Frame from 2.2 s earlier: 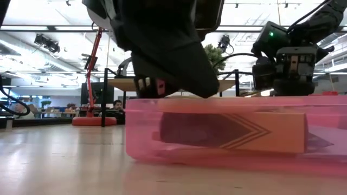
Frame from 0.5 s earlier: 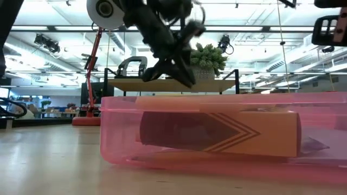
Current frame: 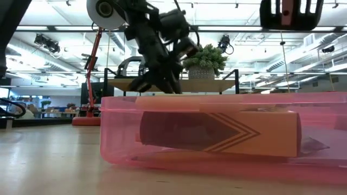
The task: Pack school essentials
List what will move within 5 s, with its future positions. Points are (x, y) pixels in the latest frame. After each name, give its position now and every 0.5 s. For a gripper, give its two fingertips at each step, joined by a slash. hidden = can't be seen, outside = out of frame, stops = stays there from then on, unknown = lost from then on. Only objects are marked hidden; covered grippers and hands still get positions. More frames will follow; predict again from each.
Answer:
crayon box with chevron stripes: (220, 133) (220, 133) (220, 133) (223, 133) (231, 134) (240, 135) (240, 134) (213, 131) (207, 130) (208, 130) (212, 130)
yellow sticky note pad: (189, 103) (189, 103) (189, 103) (189, 102) (192, 102) (195, 101) (196, 102) (182, 104) (178, 104) stops
robot's left gripper: (176, 100)/(180, 97) (178, 115)/(181, 113) (204, 118)/(205, 118) (186, 126)/(187, 126) (188, 127)/(189, 126) (188, 123)/(190, 122) (193, 114)/(195, 113) (214, 89)/(215, 87) (173, 101)/(174, 101) (161, 116)/(162, 115) (171, 123)/(173, 122)
robot's right gripper: outside outside outside outside outside outside outside outside outside (340, 155)/(340, 156) (339, 153)/(339, 153)

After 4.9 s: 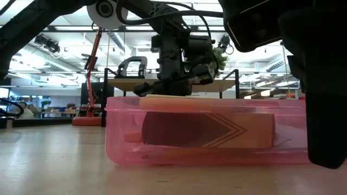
translucent pink pencil case: (222, 131) (232, 132) (239, 134) (238, 131) (220, 116) (204, 101) (197, 97) (195, 96) (197, 95) (200, 93) (202, 93)
crayon box with chevron stripes: (208, 130) (225, 131) (239, 132) (231, 131) (210, 130) (190, 128) (182, 128) (180, 127) (182, 128) stops
yellow sticky note pad: (176, 104) (190, 103) (201, 102) (198, 103) (183, 104) (172, 106) (168, 106) (165, 107) (164, 106) (163, 106) (162, 106)
robot's left gripper: (174, 119)/(175, 119) (172, 129)/(173, 129) (175, 119)/(175, 119) (175, 111)/(176, 111) (175, 104)/(176, 103) (174, 101)/(175, 101) (174, 102)/(175, 102) (175, 105)/(175, 104) (174, 105)/(175, 105) stops
robot's right gripper: (340, 153)/(340, 153) (335, 149)/(335, 150) (330, 149)/(330, 149) (298, 148)/(298, 148) (273, 149)/(273, 149) (249, 148)/(250, 148) (227, 144)/(227, 144) (231, 75)/(231, 75) outside (227, 7)/(228, 7) (245, 40)/(246, 41)

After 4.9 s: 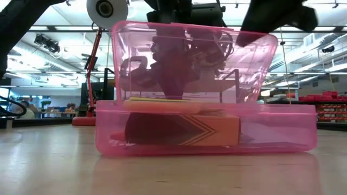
translucent pink pencil case: (202, 92) (204, 95) (205, 105) (206, 116) (203, 118) (200, 119) (201, 119) (202, 122) (203, 122) (197, 112) (196, 109)
crayon box with chevron stripes: (183, 129) (183, 129) (181, 129) (182, 129) (178, 130) (173, 130) (173, 130) (174, 131) (175, 131) (167, 129) (165, 129)
yellow sticky note pad: (162, 106) (162, 106) (160, 106) (161, 106) (156, 106) (151, 106) (151, 106) (152, 107) (153, 107) (149, 107) (148, 107)
robot's left gripper: (175, 107)/(176, 107) (175, 108)/(176, 108) (175, 109)/(178, 108) (176, 108)/(178, 107) (180, 90)/(181, 90) (174, 33)/(175, 32) (165, 54)/(166, 53) (149, 112)/(149, 112) (150, 113)/(150, 113) (166, 68)/(167, 67) (167, 43)/(169, 40)
robot's right gripper: (240, 45)/(241, 45) (257, 41)/(257, 42) (270, 71)/(271, 72) (268, 83)/(268, 84) (268, 91)/(268, 92) (271, 92)/(271, 92) (272, 92)/(272, 93) (275, 94)/(276, 94) (274, 80)/(274, 80) (247, 46)/(247, 47) (232, 54)/(233, 54)

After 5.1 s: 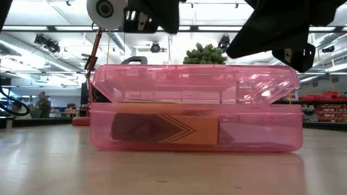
translucent pink pencil case: (196, 108) (197, 121) (202, 118) (200, 111) (208, 121) (209, 118) (209, 112) (217, 120) (207, 113) (195, 117) (182, 117)
crayon box with chevron stripes: (165, 129) (166, 129) (169, 132) (170, 129) (175, 130) (177, 129) (177, 129) (182, 131) (176, 130) (168, 128) (164, 127)
yellow sticky note pad: (148, 107) (149, 108) (152, 111) (154, 108) (159, 108) (162, 108) (162, 108) (165, 109) (161, 108) (155, 109) (153, 110)
robot's left gripper: (170, 35)/(172, 32) (178, 94)/(179, 94) (175, 113)/(176, 113) (191, 76)/(192, 74) (190, 111)/(191, 110) (202, 87)/(203, 87) (208, 76)/(209, 75) (211, 116)/(212, 116) (215, 72)/(216, 71) (221, 77)/(221, 76) (202, 136)/(203, 136)
robot's right gripper: (233, 55)/(233, 55) (252, 61)/(252, 62) (279, 54)/(279, 55) outside (278, 13)/(278, 14) (287, 8)/(287, 9) outside outside outside outside outside

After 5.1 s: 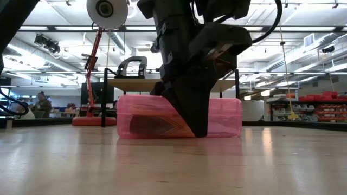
translucent pink pencil case: (179, 117) (179, 112) (179, 113) (180, 119) (189, 119) stops
crayon box with chevron stripes: (163, 126) (163, 126) (163, 126) (164, 126) (173, 127) (176, 127) (179, 127) (182, 127) stops
yellow sticky note pad: (153, 110) (153, 110) (153, 110) (154, 111) (162, 111) (164, 111) (167, 111) (170, 111) stops
robot's left gripper: (202, 136)/(203, 136) (208, 53)/(209, 52) (177, 61)/(177, 60) (164, 112)/(165, 111) (173, 111)/(173, 110) (175, 109)/(175, 109) (179, 107)/(179, 107) (179, 106)/(179, 105) (193, 80)/(195, 75) (160, 66)/(161, 65) (150, 65)/(150, 64)
robot's right gripper: outside outside outside (206, 35)/(207, 35) (213, 74)/(213, 74) (210, 108)/(211, 109) (210, 109)/(211, 109) (219, 116)/(219, 116) (237, 41)/(238, 42) (236, 54)/(236, 54) (234, 73)/(234, 73)

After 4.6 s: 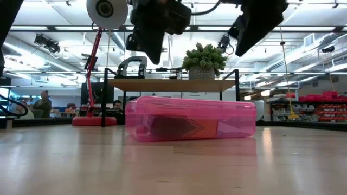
translucent pink pencil case: (190, 119) (190, 119) (190, 119) (194, 119) (197, 119) (192, 119) (187, 119) (184, 119) stops
crayon box with chevron stripes: (184, 127) (184, 127) (184, 127) (184, 127) (184, 127) (172, 127) (165, 126) (163, 126) stops
yellow sticky note pad: (172, 111) (172, 111) (172, 111) (172, 111) (172, 111) (161, 111) (155, 111) (153, 111) stops
robot's left gripper: (157, 64)/(157, 63) (143, 74)/(143, 74) (165, 78)/(165, 78) (158, 93)/(158, 93) (154, 104)/(155, 104) (147, 109)/(147, 109) (144, 110)/(144, 110) (138, 111)/(138, 111) (138, 111)/(138, 111) (140, 106)/(140, 106) (137, 96)/(137, 96)
robot's right gripper: (238, 55)/(238, 56) (234, 79)/(234, 80) (227, 85)/(227, 85) (222, 95)/(222, 95) (241, 110)/(241, 110) (232, 103)/(232, 103) (227, 103)/(227, 103) (220, 104)/(220, 104) (221, 104)/(221, 104) (221, 103)/(221, 103) (227, 73)/(227, 73)

